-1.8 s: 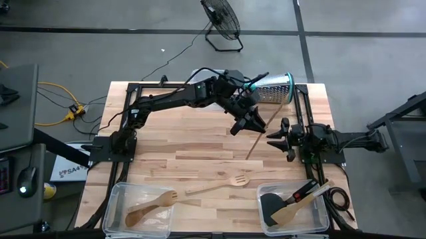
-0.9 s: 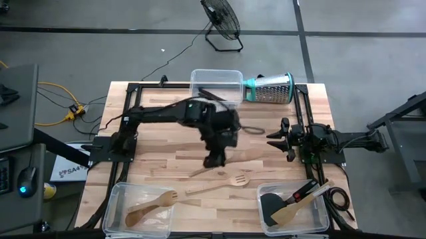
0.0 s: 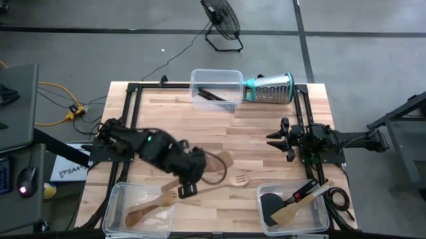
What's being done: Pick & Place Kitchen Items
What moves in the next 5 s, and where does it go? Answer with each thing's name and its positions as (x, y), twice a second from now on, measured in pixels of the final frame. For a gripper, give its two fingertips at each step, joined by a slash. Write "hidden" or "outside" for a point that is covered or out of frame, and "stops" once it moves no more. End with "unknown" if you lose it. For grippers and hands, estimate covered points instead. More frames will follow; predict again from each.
brown wooden spatula: (199, 171) (176, 185) (151, 193) (146, 201) (151, 206) stops
robot's left gripper: (195, 171)/(196, 175) (173, 177)/(175, 182) (151, 192)/(151, 196) (141, 201)/(141, 206) (141, 201)/(141, 207) (142, 195)/(143, 201) (169, 174)/(170, 180) (196, 160)/(197, 167) (215, 164)/(216, 171) (222, 172)/(224, 182) (221, 170)/(225, 180)

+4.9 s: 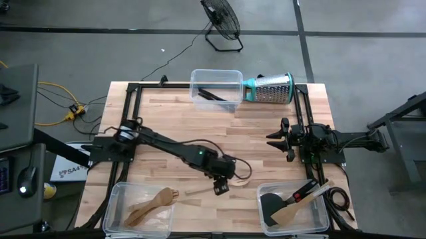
slotted wooden spoon: (220, 185) (220, 185) (220, 185) (220, 185) (220, 185) (220, 185) (220, 185) (219, 185) (219, 182) (221, 175) (219, 163)
robot's left gripper: (222, 171)/(225, 181) (218, 176)/(222, 185) (216, 177)/(219, 186) (214, 180)/(217, 190) (213, 179)/(215, 189) (211, 180)/(213, 189) (211, 182)/(212, 187) (211, 183)/(212, 186) (212, 179)/(213, 182) (214, 175)/(215, 178) (217, 161)/(218, 165)

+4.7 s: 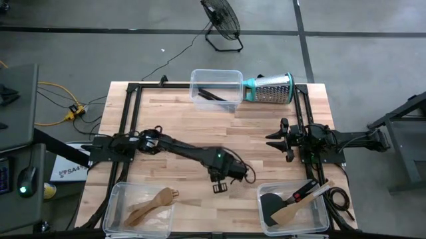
slotted wooden spoon: (221, 172) (218, 157) (230, 158) (260, 179) (260, 183) (262, 182) (262, 181) (255, 178) (243, 174) (210, 181) (171, 187)
robot's left gripper: (216, 170)/(217, 173) (218, 155)/(219, 159) (231, 159)/(231, 163) (251, 176)/(249, 180) (253, 185)/(250, 189) (255, 183)/(252, 186) (255, 183)/(252, 187) (256, 177)/(254, 181) (237, 171)/(236, 175) (198, 173)/(199, 177) (166, 186)/(167, 191)

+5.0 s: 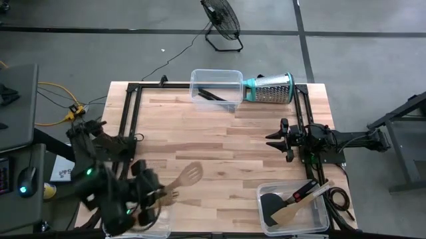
slotted wooden spoon: (171, 187) (157, 197) (146, 198) (147, 201) (151, 203) (152, 203) (150, 202) stops
robot's left gripper: (166, 186)/(167, 191) (154, 194)/(155, 197) (142, 199)/(144, 203) (143, 203)/(144, 207) (149, 206)/(150, 210) (152, 203)/(153, 207) (148, 199)/(151, 211) (155, 177)/(159, 190) (194, 157)/(196, 170) (218, 126)/(220, 137) (202, 124)/(205, 133)

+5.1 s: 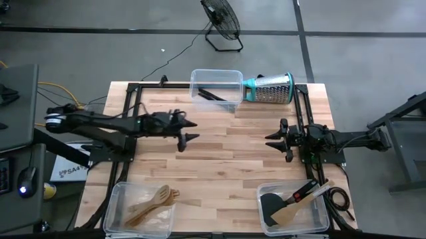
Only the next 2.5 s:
robot's left gripper: (198, 124)/(200, 134) (180, 126)/(180, 136) (171, 129)/(170, 139) stops

